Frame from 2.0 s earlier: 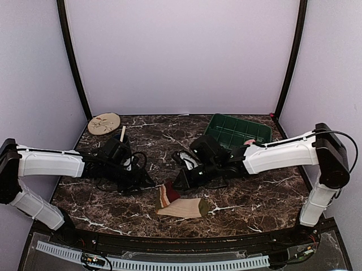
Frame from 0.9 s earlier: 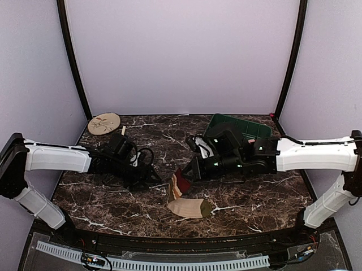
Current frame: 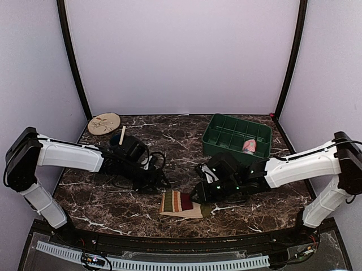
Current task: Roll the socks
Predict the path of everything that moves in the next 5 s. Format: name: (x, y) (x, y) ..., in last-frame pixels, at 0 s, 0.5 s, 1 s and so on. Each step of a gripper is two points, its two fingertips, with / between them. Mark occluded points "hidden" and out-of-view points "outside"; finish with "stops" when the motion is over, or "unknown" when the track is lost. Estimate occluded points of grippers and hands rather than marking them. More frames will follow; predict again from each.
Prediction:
striped beige sock: (184, 205) (183, 205) (179, 206) (178, 207) (177, 207) (177, 204) (178, 203) (180, 200) stops
robot's left gripper: (158, 191)/(171, 187) (157, 195)/(170, 190) (159, 196)/(171, 192) (160, 197)/(171, 193) (160, 197)/(171, 193) (152, 189)/(164, 184) (146, 184)/(158, 179) (160, 196)/(166, 196) (175, 197)/(177, 198) (176, 193)/(176, 194) (164, 200)/(164, 200)
robot's right gripper: (190, 198)/(197, 198) (187, 198)/(194, 198) (180, 197)/(187, 197) (179, 196)/(185, 197) (178, 199)/(180, 199) (173, 182)/(173, 182) (173, 173)/(173, 173) (168, 158)/(168, 158) (170, 163)/(170, 163) stops

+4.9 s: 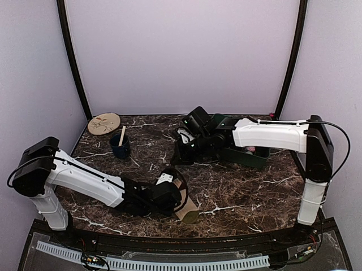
striped beige sock: (180, 199) (180, 200) (182, 203) (183, 204) (185, 206) (187, 208) (188, 209) (188, 209) (186, 206) (185, 199) (187, 193)
robot's left gripper: (169, 198)/(169, 198) (156, 203)/(156, 203) (157, 202)/(157, 202) (158, 194)/(158, 194) (175, 186)/(175, 186) (188, 193)/(188, 193) (180, 196)/(180, 196) (179, 195)/(179, 195) (174, 193)/(174, 193) (170, 195)/(170, 195) (170, 198)/(170, 198)
robot's right gripper: (171, 163)/(171, 163) (173, 169)/(173, 169) (173, 181)/(173, 181) (194, 200)/(194, 200) (201, 209)/(201, 209) (204, 214)/(207, 215) (206, 210)/(213, 210) (182, 204)/(187, 204) (185, 209)/(188, 209) (195, 202)/(198, 202) (199, 185)/(201, 185)

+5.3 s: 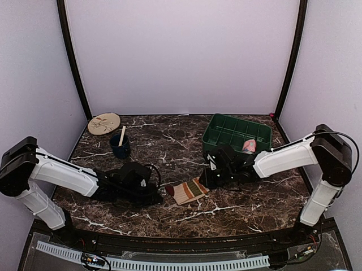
striped beige sock: (189, 191) (189, 191) (189, 192) (189, 192) (190, 191) (192, 191) (191, 194) (185, 197) (182, 196) stops
robot's left gripper: (162, 199)/(162, 199) (181, 179)/(181, 179) (184, 189)/(184, 189) (181, 186)/(181, 186) (180, 187)/(180, 187) (179, 191)/(179, 191) (178, 197)/(178, 197) (172, 200)/(174, 199) (158, 189)/(167, 184) (140, 194)/(149, 189) (136, 194)/(146, 188)
robot's right gripper: (200, 180)/(204, 180) (190, 177)/(194, 178) (185, 184)/(188, 186) (184, 185)/(187, 187) (193, 182)/(197, 184) (202, 179)/(205, 181) (205, 177)/(212, 178) (182, 190)/(191, 183) (164, 211)/(173, 200) (166, 218)/(174, 207) (175, 210)/(177, 206)

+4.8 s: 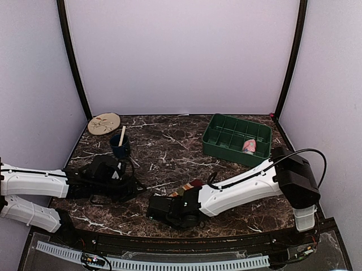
striped beige sock: (180, 196) (181, 198) (183, 201) (188, 206) (193, 207) (195, 207) (198, 207) stops
robot's left gripper: (137, 194)/(146, 189) (138, 194)/(147, 189) (149, 190)/(159, 188) (162, 190)/(169, 190) (177, 197)/(181, 199) (183, 205)/(184, 205) (187, 210)/(187, 210) (193, 223)/(193, 223) (191, 223)/(191, 223) (193, 220)/(193, 220) (192, 218)/(192, 218)
robot's right gripper: (171, 213)/(176, 204) (177, 210)/(177, 210) (181, 209)/(181, 209) (190, 220)/(190, 220) (195, 220)/(195, 220) (199, 223)/(199, 223) (201, 222)/(201, 222) stops

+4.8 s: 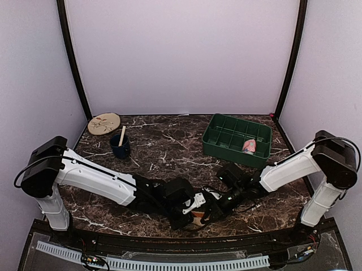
striped beige sock: (199, 208) (199, 207) (200, 207) (201, 207) (199, 207) (198, 207) (196, 207) (194, 207) (194, 207) (193, 207) (191, 208)
robot's left gripper: (192, 217)/(192, 217) (193, 220)/(193, 220) (195, 221)/(195, 221) (195, 220)/(195, 220) (194, 220)/(194, 220) (193, 221)/(193, 221) (189, 220)/(189, 220) (186, 221)/(186, 221) stops
robot's right gripper: (202, 222)/(202, 222) (203, 222)/(203, 222) (201, 220)/(205, 219) (209, 212)/(214, 210) (222, 196)/(227, 194) (218, 203)/(223, 198) (205, 214)/(208, 207) (197, 229)/(200, 217) (197, 228)/(198, 218) (198, 227)/(199, 220) (197, 227)/(197, 225)

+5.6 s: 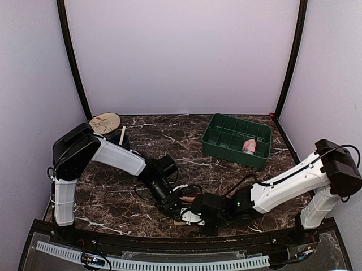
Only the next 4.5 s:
striped beige sock: (188, 208) (185, 205) (185, 206) (187, 207) (190, 208) (191, 208) (192, 208) (194, 208) (197, 209) (201, 210)
robot's left gripper: (180, 220)/(183, 220) (176, 211)/(180, 211) (171, 202)/(176, 202) (171, 195)/(176, 200) (176, 204)/(180, 216) (182, 211)/(183, 224) (182, 214)/(182, 227) (188, 214)/(187, 222) (191, 221)/(191, 223) (196, 226)/(196, 228)
robot's right gripper: (195, 222)/(195, 222) (190, 218)/(190, 218) (191, 220)/(191, 220) (194, 221)/(194, 221) (195, 221)/(195, 221) (195, 221)/(195, 221) (197, 222)/(197, 222) (197, 222)/(197, 222) (201, 223)/(201, 223) (205, 223)/(207, 222)

